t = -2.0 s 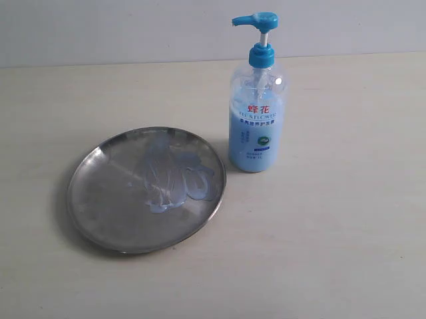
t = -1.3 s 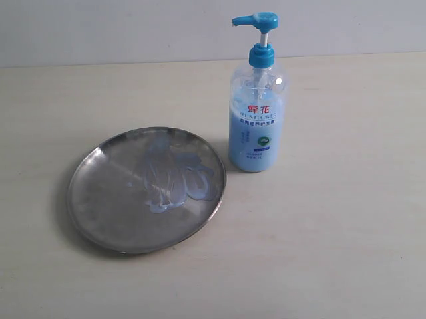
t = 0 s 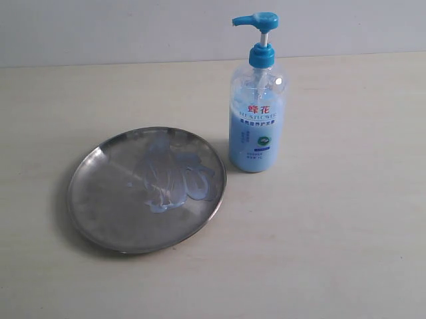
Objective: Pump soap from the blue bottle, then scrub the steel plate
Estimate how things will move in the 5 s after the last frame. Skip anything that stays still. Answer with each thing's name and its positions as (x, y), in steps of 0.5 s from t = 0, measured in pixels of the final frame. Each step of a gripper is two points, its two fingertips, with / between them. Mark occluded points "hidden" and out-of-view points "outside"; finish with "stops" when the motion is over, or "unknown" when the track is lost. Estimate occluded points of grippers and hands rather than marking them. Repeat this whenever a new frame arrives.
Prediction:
right gripper: outside outside outside (380, 93)/(406, 81) (343, 134)/(370, 119) (315, 143)/(346, 128) (272, 160)/(311, 141) (256, 168)/(303, 139) (349, 176)/(370, 128) (268, 171)/(322, 144) (284, 150)/(353, 135)

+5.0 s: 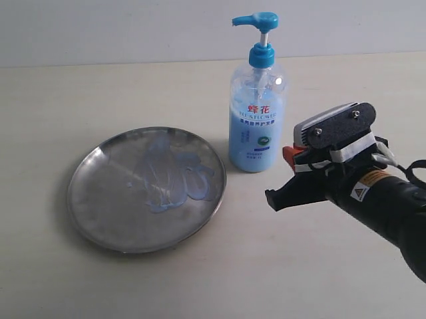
blue soap pump bottle: (257, 108) (257, 108) (257, 108) (256, 108) (251, 109) (251, 115) (251, 126) (239, 136) stops
right gripper: (284, 150)/(353, 135) (236, 138)/(317, 125) (223, 111)/(297, 105) (224, 105)/(288, 100) (220, 113)/(283, 98) (221, 123)/(283, 102) (219, 134)/(283, 113) (206, 145)/(271, 123) (205, 147)/(269, 122) stops

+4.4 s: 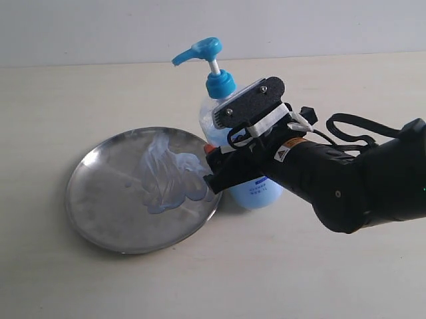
left gripper: outside outside outside outside outside (104, 27)/(106, 17) (177, 21)/(181, 13) (202, 41)/(208, 32) (200, 46)/(205, 38) (201, 48)/(206, 39) (202, 49)/(207, 40)

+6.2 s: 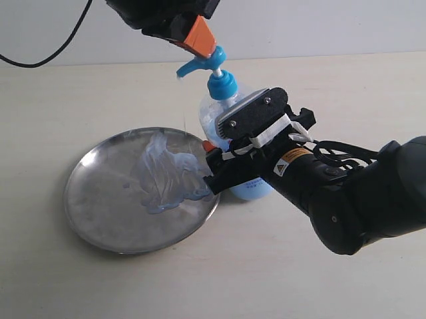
blue soap pump bottle: (235, 134) (237, 134) (237, 134) (238, 132) (246, 130) (250, 129) (253, 129) (253, 128) (251, 129) (250, 129) (254, 131)
right gripper: (204, 143)/(266, 118) (205, 142)/(268, 119) (205, 142)/(268, 119) (207, 141)/(269, 118) (214, 134)/(279, 121) (216, 131)/(283, 124) (218, 129)/(285, 125) (219, 128)/(286, 124) (216, 130)/(283, 123) (215, 132)/(282, 123) (218, 136)/(291, 126)

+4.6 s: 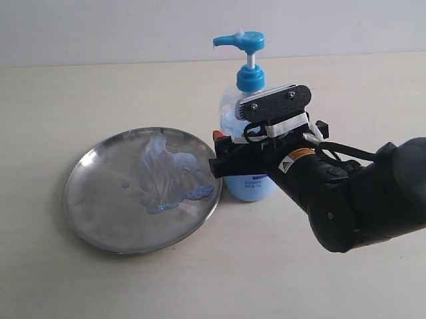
left gripper: outside outside outside outside outside outside (102, 125)/(106, 116) (142, 147)/(145, 141) (174, 155)/(177, 150) (189, 165)/(192, 160) (196, 179)/(199, 174)
right gripper: (214, 132)/(282, 123) (218, 140)/(293, 129) (219, 164)/(298, 145) (245, 180)/(320, 156) (313, 186)/(378, 160) (368, 191)/(423, 163) outside outside outside outside outside

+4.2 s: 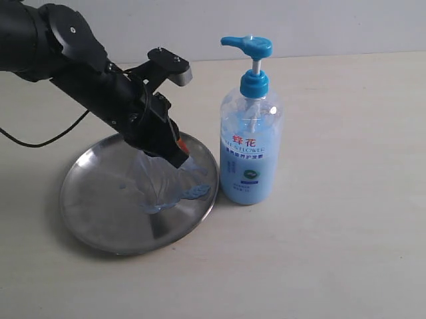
left gripper: (185, 157)/(188, 152) (192, 170)/(195, 166) (198, 184)/(202, 179) (199, 189)/(203, 185) (196, 188)/(200, 186) (190, 191)/(196, 189) (186, 196)/(192, 193) (197, 189)/(202, 185) (178, 185)/(184, 181) (179, 202)/(185, 197) (186, 195)/(192, 191)

